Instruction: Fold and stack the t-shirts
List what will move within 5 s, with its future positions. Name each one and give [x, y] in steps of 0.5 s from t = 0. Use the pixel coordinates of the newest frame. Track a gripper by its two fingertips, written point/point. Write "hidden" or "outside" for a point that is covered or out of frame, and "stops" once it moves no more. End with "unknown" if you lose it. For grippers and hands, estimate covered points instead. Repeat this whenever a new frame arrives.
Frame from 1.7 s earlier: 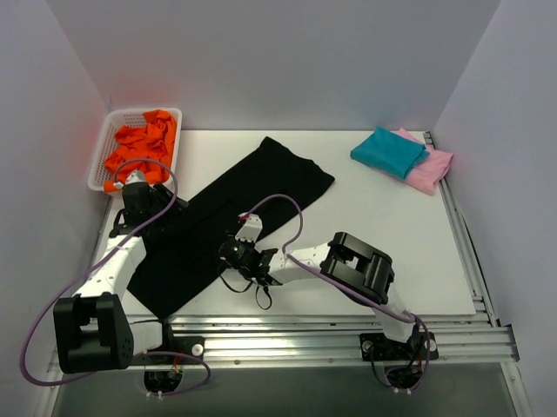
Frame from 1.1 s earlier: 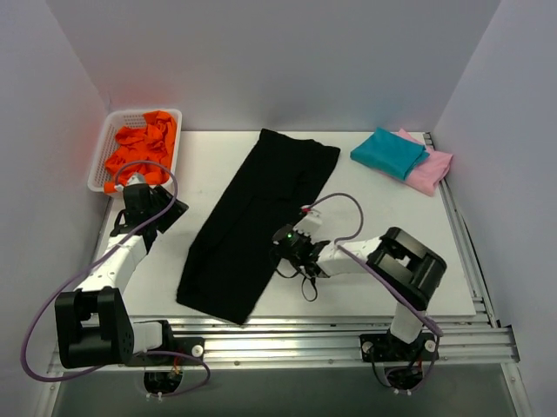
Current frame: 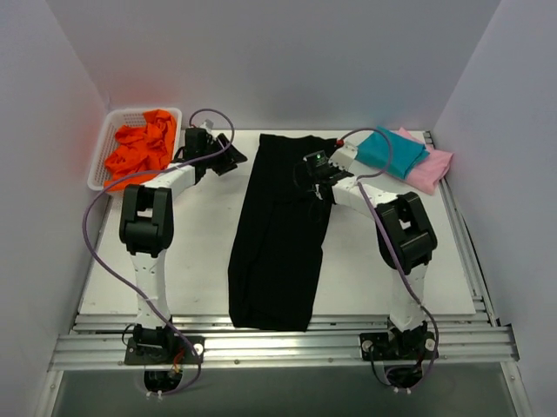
black t-shirt: [284, 230] [278, 225] [274, 222] stops
left gripper: [246, 159]/[223, 134] [237, 166]/[216, 140] [232, 169]/[211, 143] [230, 163]/[204, 138] [231, 206]/[206, 181] [225, 227]/[200, 204] [223, 231]/[197, 209] stops
right gripper: [308, 162]/[322, 148] [295, 150]/[303, 142] [284, 143]/[293, 136] [289, 143]/[300, 123] [252, 208]/[259, 187] [241, 237]/[246, 221] [237, 239]/[241, 230] [231, 240]/[235, 229] [228, 243]/[232, 229] [227, 246]/[231, 231] [226, 249]/[231, 234]

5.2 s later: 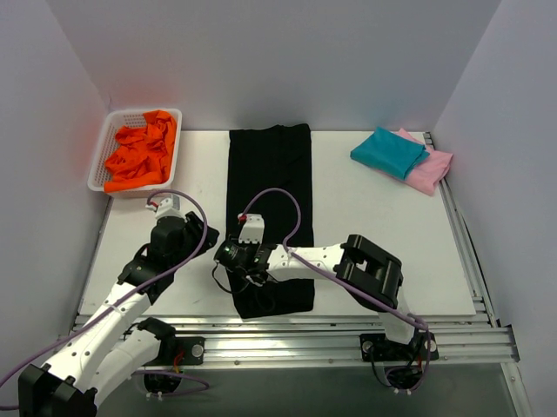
black t-shirt: [271, 221] [271, 221] [271, 221] [274, 223] [275, 223] [275, 223] [275, 223] [275, 223] [273, 223] [277, 222] [280, 211]
left gripper: [219, 232]/[195, 212] [219, 233]/[194, 213] [218, 235]/[194, 214] [230, 255]/[208, 228] [248, 304]/[239, 271] [255, 319]/[253, 288] [259, 319]/[258, 303] [257, 313]/[257, 306] [249, 302]/[249, 297] [246, 292]/[246, 287] [249, 273]/[249, 268]
right gripper: [226, 250]/[231, 235] [226, 260]/[229, 250] [234, 267]/[237, 260] [249, 279]/[259, 257] [278, 294]/[289, 264] [304, 300]/[315, 270] [303, 303]/[312, 274] [306, 308]/[309, 290] [304, 317]/[306, 310] [301, 311]/[304, 305] [308, 282]/[312, 276]

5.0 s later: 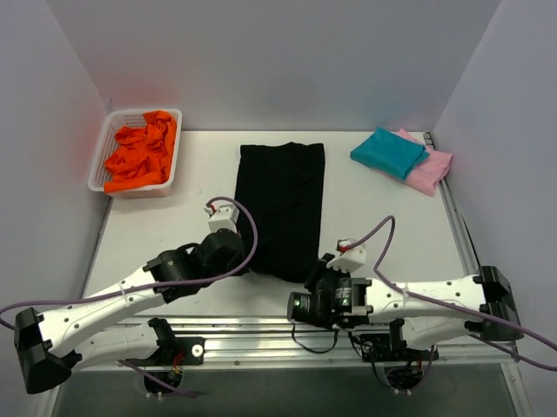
black t-shirt: [280, 210] [282, 207] [283, 204] [281, 202] [281, 202] [281, 202] [281, 202] [281, 202] [279, 210] [274, 222] [275, 214]
left gripper: [249, 271]/[249, 266] [250, 239]/[250, 234] [249, 214]/[252, 205] [247, 206]/[252, 188] [253, 222]/[239, 192] [246, 258]/[233, 225] [251, 261]/[238, 230] [248, 260]/[244, 249] [242, 263]/[240, 258] [233, 262]/[231, 257] [232, 229]/[231, 224]
right gripper: [309, 280]/[312, 274] [303, 240]/[307, 235] [296, 201]/[303, 193] [293, 184]/[305, 168] [311, 226]/[324, 203] [318, 244]/[330, 215] [313, 248]/[324, 224] [311, 250]/[316, 241] [314, 254]/[317, 249] [319, 256]/[323, 251] [314, 216]/[319, 211]

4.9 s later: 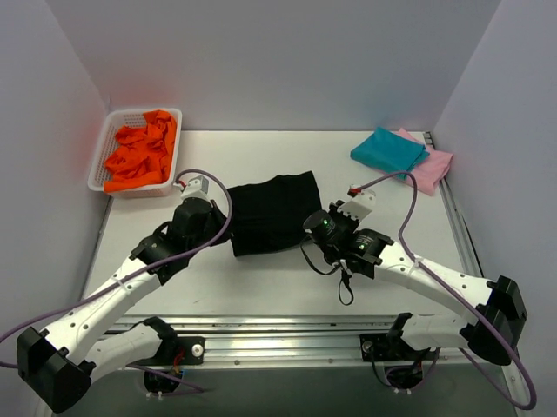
black t-shirt: [275, 215] [276, 214] [278, 207] [278, 207] [278, 207] [278, 207] [274, 200] [302, 173] [356, 158] [395, 161] [410, 162]
left gripper: [233, 235]/[231, 230] [228, 201]/[226, 196] [232, 155]/[212, 128] [248, 183]/[228, 155] [252, 205]/[236, 175] [252, 206]/[236, 175] [242, 204]/[223, 175] [240, 198]/[219, 171] [244, 197]/[221, 170] [247, 197]/[225, 170] [249, 198]/[228, 171]
right gripper: [318, 224]/[322, 219] [298, 181]/[303, 178] [307, 158]/[322, 141] [323, 195]/[333, 169] [320, 204]/[327, 177] [311, 192]/[315, 174] [304, 171]/[308, 165] [326, 145]/[330, 142] [378, 131]/[382, 128] [418, 138]/[422, 136] [428, 140]/[432, 138]

